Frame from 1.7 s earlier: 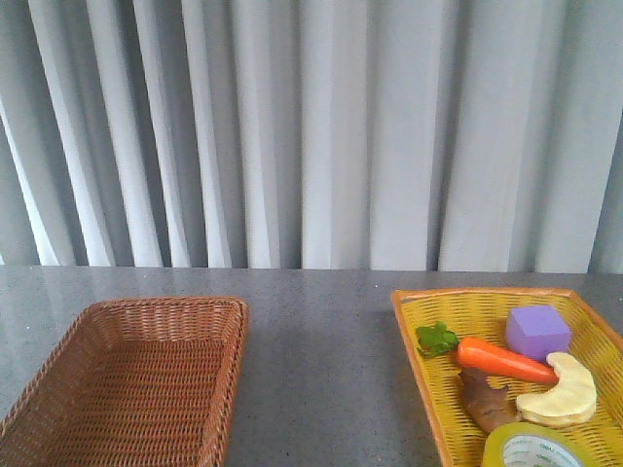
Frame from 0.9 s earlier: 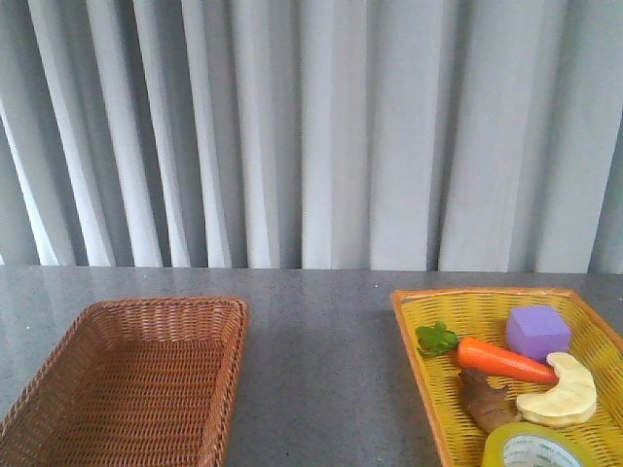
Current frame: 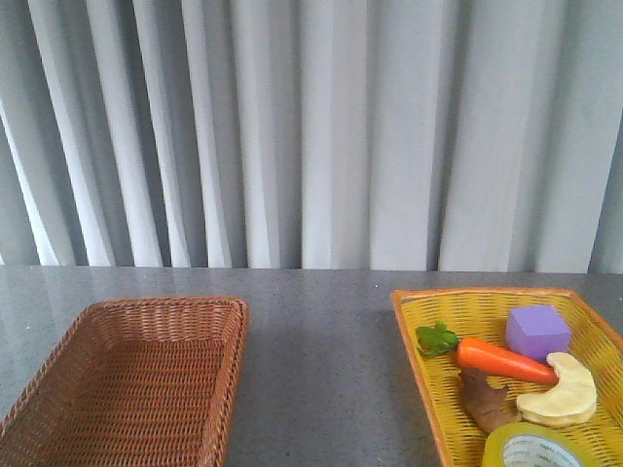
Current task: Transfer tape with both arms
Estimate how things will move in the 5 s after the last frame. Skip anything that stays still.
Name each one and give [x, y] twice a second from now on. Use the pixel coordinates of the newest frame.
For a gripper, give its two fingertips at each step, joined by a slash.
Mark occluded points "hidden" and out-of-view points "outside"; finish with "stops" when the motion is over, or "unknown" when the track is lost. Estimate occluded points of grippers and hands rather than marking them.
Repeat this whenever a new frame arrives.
yellow tape roll: [540, 464] [540, 464] [540, 464] [540, 464] [540, 464] [540, 464] [543, 456] [549, 434] [529, 384] [430, 344] [333, 392]
robot's right gripper: outside outside outside outside outside [586, 456]/outside outside outside [572, 374]/[589, 373] [434, 319]/[448, 315] [347, 382]/[359, 374]

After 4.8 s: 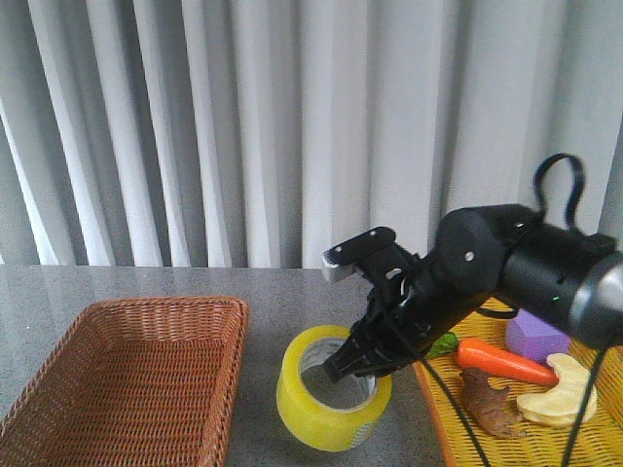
yellow tape roll: [334, 388] [332, 400] [330, 411] [328, 420] [328, 420] [328, 420] [328, 420] [328, 420] [328, 420] [327, 421] [307, 393]
robot's left gripper: outside outside outside outside outside [14, 454]/outside [211, 366]/[245, 399] [279, 350]/[308, 377] [293, 378]/[318, 400] [302, 400]/[318, 414] [301, 375]/[312, 384]
robot's right gripper: [357, 365]/[370, 358] [346, 402]/[358, 393] [339, 350]/[370, 333] [439, 374]/[473, 358] outside outside stops

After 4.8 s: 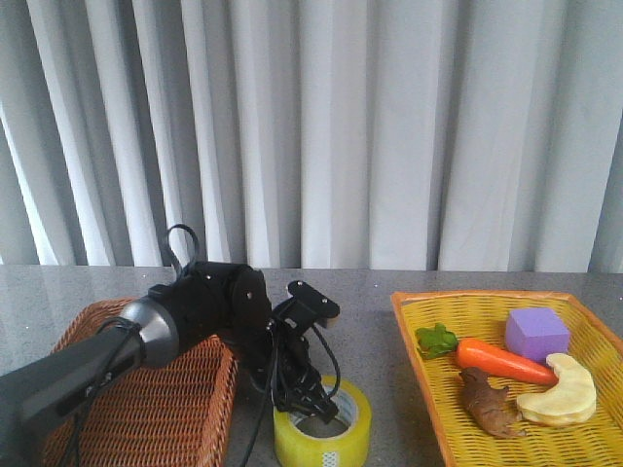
yellow tape roll: [322, 423] [282, 341] [221, 369] [159, 397] [135, 409] stops
robot's left gripper: [303, 400]/[314, 409] [264, 306]/[275, 317] [111, 293]/[125, 299] [107, 366]/[120, 371] [105, 382]/[133, 392] [45, 294]/[90, 310] outside outside outside outside outside

